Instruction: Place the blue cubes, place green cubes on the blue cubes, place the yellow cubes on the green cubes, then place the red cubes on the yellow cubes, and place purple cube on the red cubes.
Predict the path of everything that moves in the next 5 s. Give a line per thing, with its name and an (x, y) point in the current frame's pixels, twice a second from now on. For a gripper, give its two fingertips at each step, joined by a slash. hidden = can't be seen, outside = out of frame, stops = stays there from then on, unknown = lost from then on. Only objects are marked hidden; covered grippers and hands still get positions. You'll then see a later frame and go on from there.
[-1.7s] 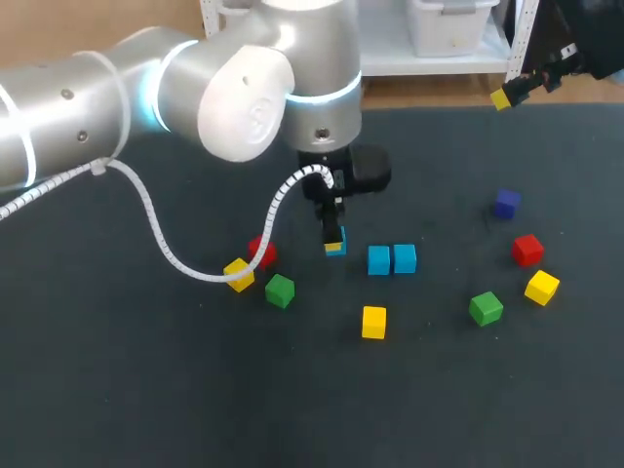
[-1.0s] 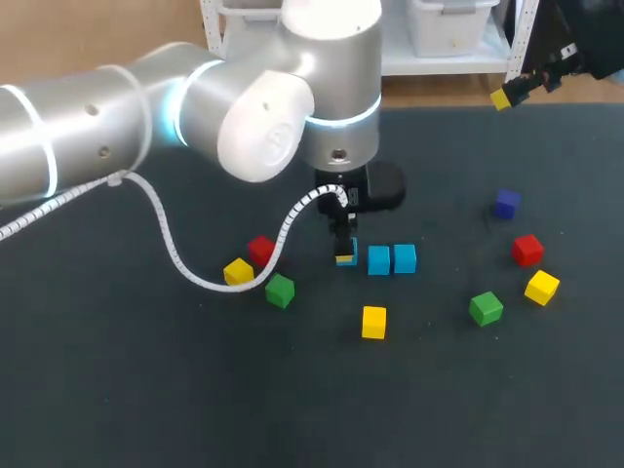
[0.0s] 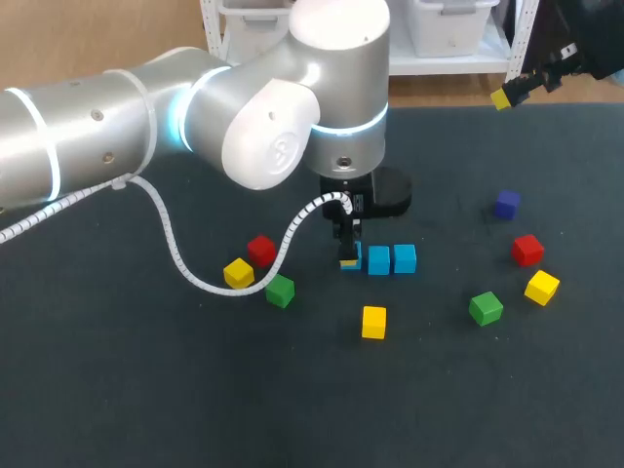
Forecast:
robot's left gripper: (348, 245)/(349, 260) (349, 248)/(349, 263) (349, 249)/(349, 264) (351, 248)/(351, 263) (350, 249)/(350, 264) (348, 246)/(349, 274) (333, 212)/(342, 254) (301, 205)/(316, 250) (278, 225)/(303, 269) (268, 245)/(301, 287) (261, 257)/(296, 299)

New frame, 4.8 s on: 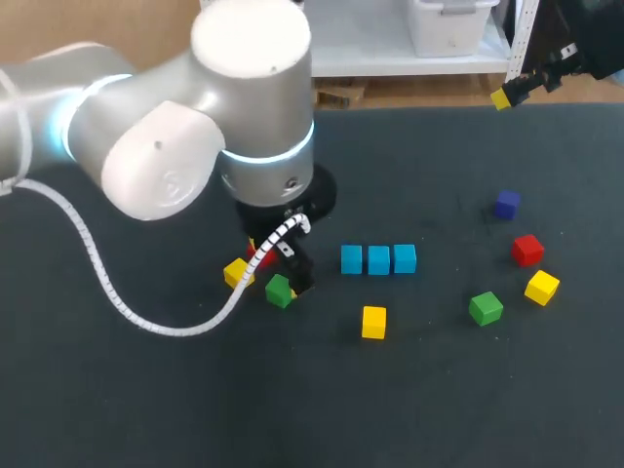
green cube: (280, 291) (280, 291) (280, 291) (286, 272) (293, 248) (308, 227) (332, 236) (350, 246) (365, 241) (364, 240) (361, 243)
robot's left gripper: (261, 247)/(295, 289) (264, 273)/(299, 313) (264, 284)/(296, 322) (279, 290)/(290, 304) (271, 254)/(277, 271) (296, 215)/(301, 233) (327, 226)/(328, 245) (345, 233)/(343, 251) (363, 229)/(362, 246) (358, 225)/(357, 241) (357, 232)/(355, 248)

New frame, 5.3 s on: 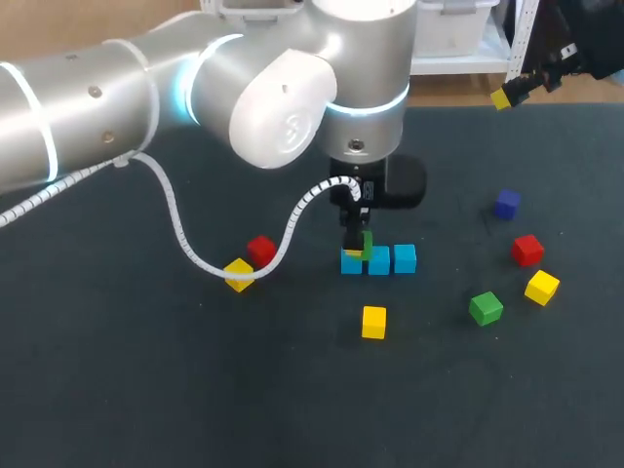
robot's left gripper: (356, 234)/(354, 250) (356, 236)/(355, 251) (357, 229)/(355, 256) (345, 204)/(347, 249) (307, 192)/(318, 239) (246, 167)/(274, 210) (178, 135)/(221, 170) (144, 106)/(193, 140) (124, 97)/(178, 126) stops
robot's right gripper: (499, 103)/(539, 80) (499, 103)/(539, 80) (499, 103)/(539, 80) (499, 103)/(539, 80) (498, 103)/(539, 80) (498, 103)/(539, 80) (499, 103)/(539, 80) (499, 103)/(539, 80) (499, 103)/(539, 80) (499, 103)/(539, 80) (483, 132)/(522, 109)

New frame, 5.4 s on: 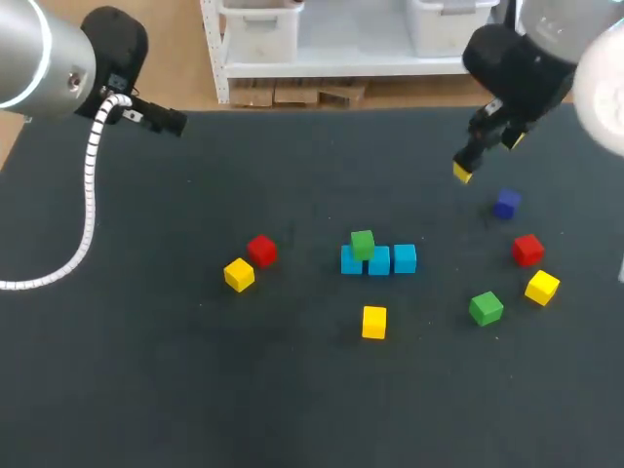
green cube: (486, 308) (486, 308) (486, 308) (486, 308) (486, 308) (478, 276) (468, 236) (445, 227) (413, 237) (406, 240) (399, 243)
robot's right gripper: (465, 178)/(506, 147) (477, 242)/(517, 209) (484, 293)/(523, 262) (473, 317)/(510, 286) (473, 318)/(504, 293) (483, 299)/(494, 287) (484, 237)/(487, 221) (435, 237)/(434, 221) (415, 245)/(411, 230) (402, 249)/(400, 235) (399, 251)/(397, 237)

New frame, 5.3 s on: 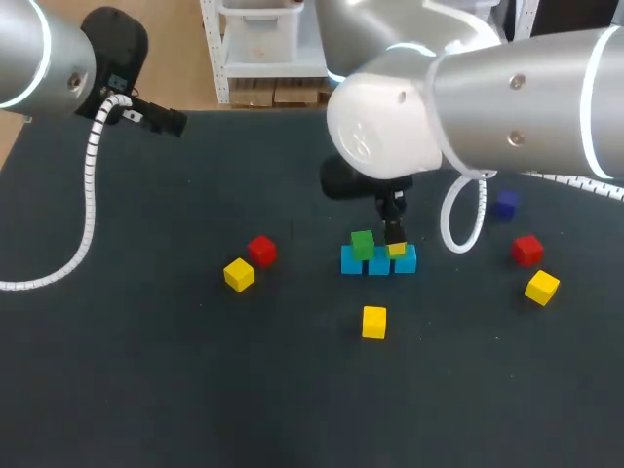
robot's right gripper: (398, 251)/(395, 238) (397, 254)/(394, 241) (399, 255)/(396, 242) (398, 265)/(393, 235) (405, 261)/(401, 223) (403, 253)/(401, 234) (404, 260)/(400, 231) (413, 238)/(414, 199) (422, 230)/(428, 190) (432, 219)/(446, 180) (460, 185)/(484, 150)

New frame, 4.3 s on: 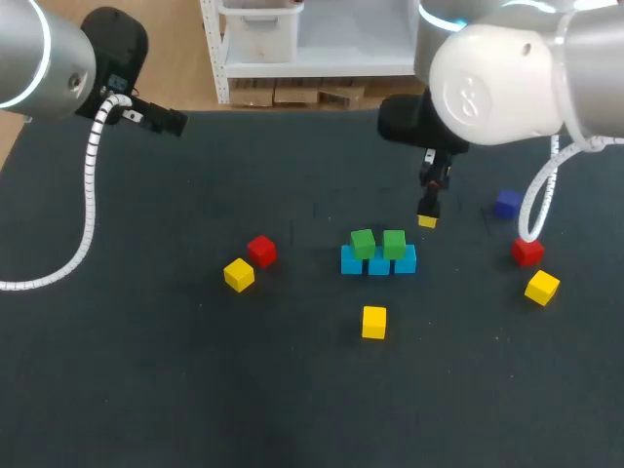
robot's right gripper: (429, 224)/(439, 185) (445, 194)/(467, 159) (473, 188)/(499, 152) (486, 207)/(514, 173) (481, 211)/(506, 176) (467, 226)/(480, 183) (444, 268)/(445, 217) (431, 297)/(424, 244) (434, 290)/(428, 237) (435, 294)/(429, 241) (421, 323)/(414, 269)

